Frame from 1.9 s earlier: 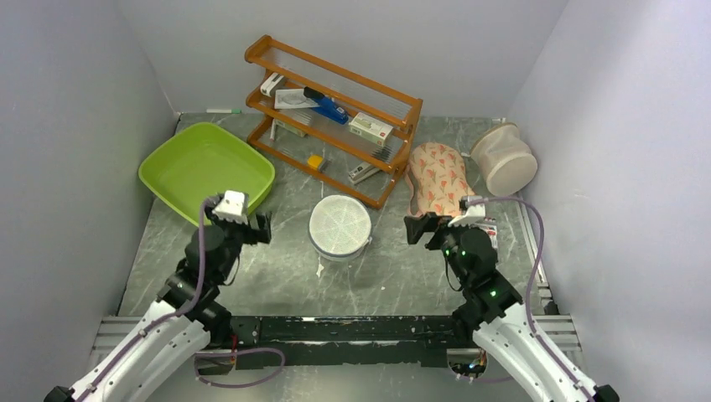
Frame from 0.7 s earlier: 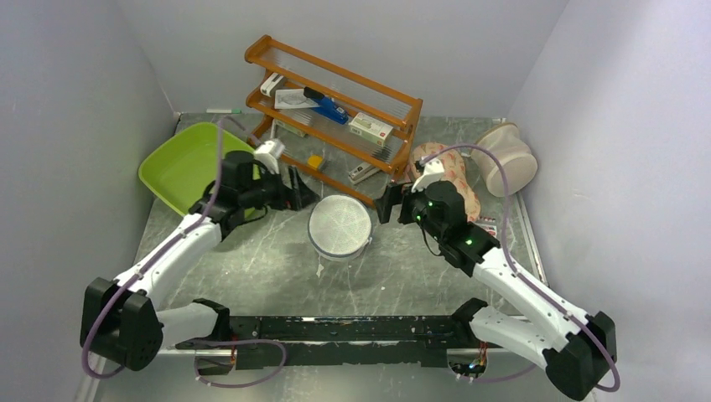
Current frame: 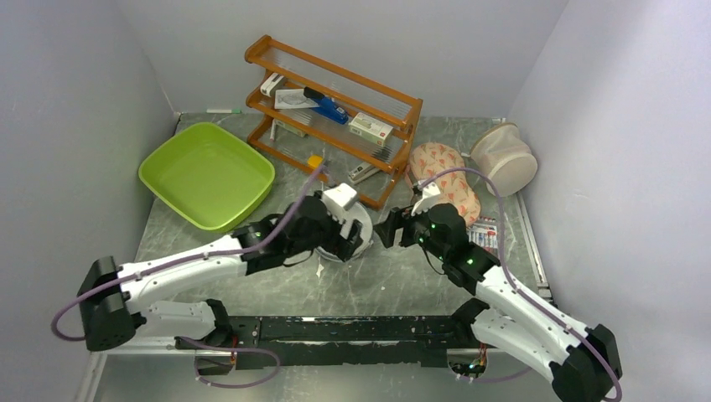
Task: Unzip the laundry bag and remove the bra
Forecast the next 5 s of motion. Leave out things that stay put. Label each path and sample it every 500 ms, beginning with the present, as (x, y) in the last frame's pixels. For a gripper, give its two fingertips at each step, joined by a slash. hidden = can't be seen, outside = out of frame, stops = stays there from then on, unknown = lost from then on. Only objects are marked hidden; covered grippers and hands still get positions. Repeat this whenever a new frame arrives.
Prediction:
robot's left gripper: (339, 221)/(362, 241) (348, 232)/(363, 246) (353, 237)/(353, 238) (351, 234)/(351, 234) (354, 239)/(354, 239) stops
robot's right gripper: (375, 226)/(397, 218) (383, 223)/(405, 217) (365, 240)/(379, 231) (363, 238)/(373, 231) (355, 239)/(364, 233) (362, 232)/(370, 228) (364, 233)/(372, 228) (359, 238)/(368, 232) (357, 236)/(359, 234) (366, 230)/(367, 230) (372, 225)/(372, 224)

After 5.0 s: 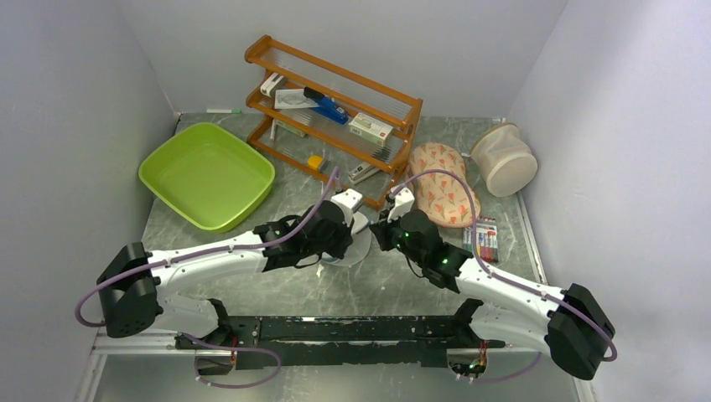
robot's left gripper: (351, 241)/(352, 241) (358, 233)/(368, 240) (359, 236)/(359, 236) (355, 236)/(355, 236) (343, 234)/(357, 244) (352, 235)/(359, 240) (354, 232)/(354, 232) (347, 232)/(350, 234) (346, 227)/(360, 238) (353, 233)/(353, 233) (351, 230)/(351, 230)

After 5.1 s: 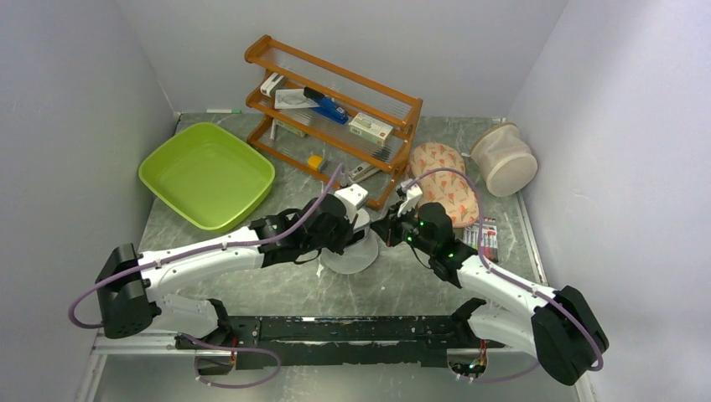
white mesh laundry bag: (348, 241) (346, 244) (344, 244) (342, 246) (339, 251) (338, 254) (338, 255) (336, 256) (335, 250) (333, 247) (330, 243)
robot's left gripper: (349, 232)/(352, 234) (352, 230)/(363, 239) (350, 230)/(350, 230) (342, 229)/(349, 234) (347, 230)/(351, 233) (342, 225)/(342, 225) (338, 231)/(338, 231) (343, 229)/(343, 229) (339, 206)/(339, 206) (334, 199)/(334, 199) (325, 194)/(325, 194)
robot's right gripper: (370, 224)/(370, 224) (358, 235)/(358, 235) (365, 227)/(365, 227) (369, 224)/(370, 224) (358, 231)/(359, 230) (364, 225)/(365, 225) (358, 226)/(359, 225) (351, 229)/(351, 228) (359, 229)/(378, 219) (348, 251)/(376, 242) (341, 254)/(369, 241)

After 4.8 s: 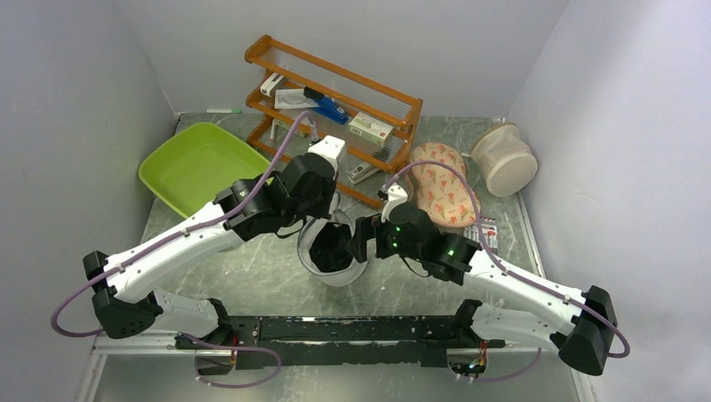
small black bra: (331, 248) (330, 241) (347, 233) (344, 232) (342, 232) (342, 233) (342, 233) (343, 233) (347, 230) (351, 218) (342, 190)
robot's left gripper: (331, 196)/(331, 196) (318, 188)/(318, 188) (293, 202)/(293, 202) (263, 214)/(288, 215) (300, 225)/(320, 227) (316, 225)/(332, 225) (320, 227)/(327, 227) (324, 232)/(330, 233) (337, 225)/(337, 225) (344, 212)/(344, 212) (329, 163)/(329, 163)
robot's right gripper: (347, 246)/(376, 235) (350, 254)/(376, 247) (380, 224)/(381, 224) (368, 222)/(369, 222) (367, 225)/(368, 225) (367, 228)/(368, 228) (366, 229)/(367, 229) (365, 230)/(366, 229) (371, 235)/(372, 235) (372, 230)/(373, 229) (374, 229)/(375, 228)

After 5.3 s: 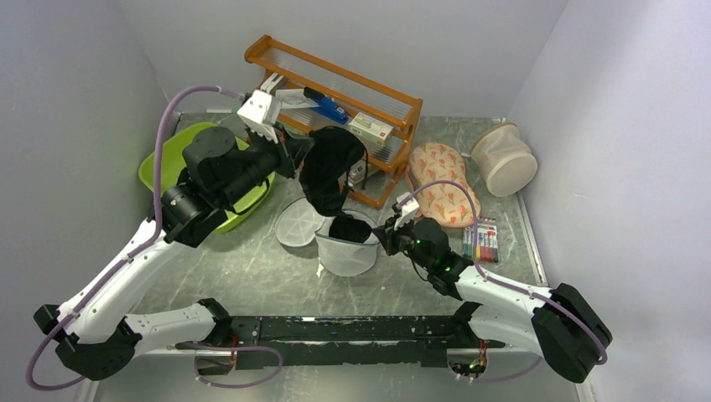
small black bra: (330, 168) (270, 147) (202, 164) (218, 168) (217, 174) stops
large black bra: (350, 231) (350, 231) (350, 231) (350, 231) (350, 231) (350, 231) (349, 231) (342, 241) stops
robot's left gripper: (314, 140)/(314, 140) (243, 114)/(243, 114) (200, 127)/(200, 127) (196, 141)/(196, 141) (212, 154)/(212, 154) (184, 149)/(203, 131) (263, 150)/(284, 146) (343, 238)/(351, 242) (341, 265)/(354, 272) (344, 221)/(357, 230) (341, 218)/(352, 229)
robot's right gripper: (374, 229)/(375, 228) (374, 228)/(375, 228) (374, 228)/(375, 228) (374, 229)/(375, 229) (374, 231)/(375, 230) (374, 229)/(375, 229) (371, 231)/(372, 230) (361, 237)/(362, 237) stops

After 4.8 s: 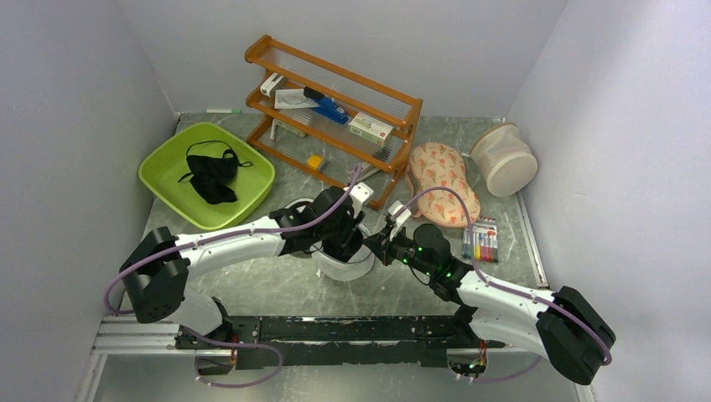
large black bra: (343, 244) (344, 241) (345, 238) (349, 233) (350, 226) (341, 201) (304, 160) (227, 148) (226, 172) stops
robot's left gripper: (343, 222)/(353, 232) (337, 213)/(350, 224) (340, 218)/(350, 226) (346, 220)/(346, 220) (345, 215)/(345, 215) (335, 178)/(335, 178) (300, 132)/(300, 132) (206, 110)/(206, 110) (205, 154)/(205, 154) (207, 183)/(207, 183) (202, 177)/(212, 168)
robot's right gripper: (362, 240)/(363, 239) (363, 239)/(363, 238) (363, 239)/(364, 238) (368, 234)/(369, 234) (375, 229)/(376, 228) stops

